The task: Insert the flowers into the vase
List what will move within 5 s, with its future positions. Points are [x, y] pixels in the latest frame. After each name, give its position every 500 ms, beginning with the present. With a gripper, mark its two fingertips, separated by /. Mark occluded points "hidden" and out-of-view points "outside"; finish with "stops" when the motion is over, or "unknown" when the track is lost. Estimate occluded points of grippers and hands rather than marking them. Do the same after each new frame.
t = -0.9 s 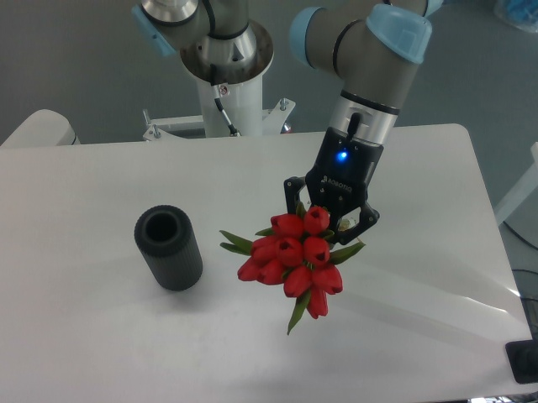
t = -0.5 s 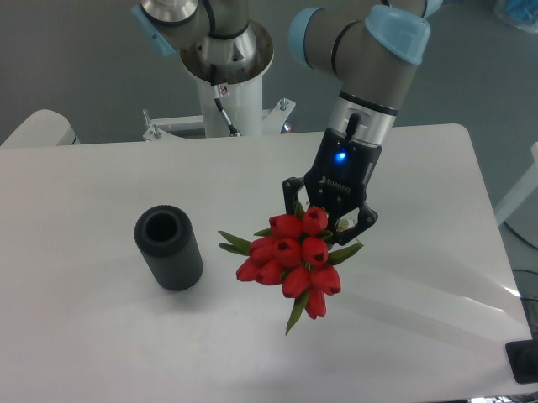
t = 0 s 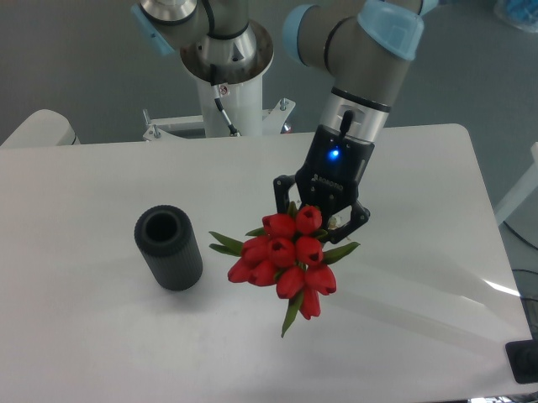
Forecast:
red tulip bouquet: [289, 258] [239, 257] [185, 226] [132, 195] [94, 169] [80, 161] [77, 175] [80, 190] [91, 206] [107, 213] [115, 215]
gripper: [305, 262]/[292, 255] [258, 262]/[245, 255] [192, 249]/[180, 239] [138, 227]/[128, 214] [105, 198]/[96, 185] [98, 192]/[89, 180] [93, 198]/[85, 186] [96, 218]/[89, 207] [104, 227]/[99, 217] [120, 233]/[114, 224] [127, 234]/[122, 224]

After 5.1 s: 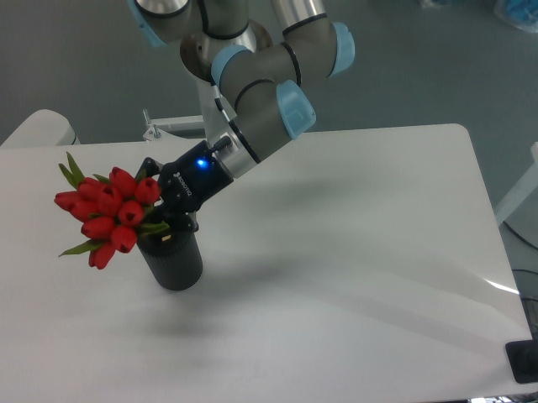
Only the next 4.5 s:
red tulip bouquet: [116, 215] [118, 216] [123, 217] [135, 222] [146, 225] [152, 223] [157, 222] [162, 222] stops
gripper: [128, 233]/[122, 224] [127, 232]/[121, 222] [134, 240]/[122, 222] [143, 245]/[126, 218] [152, 248]/[128, 212] [156, 246]/[133, 210] [166, 245]/[141, 208] [170, 241]/[144, 205] [193, 241]/[164, 206] [264, 240]/[226, 207]

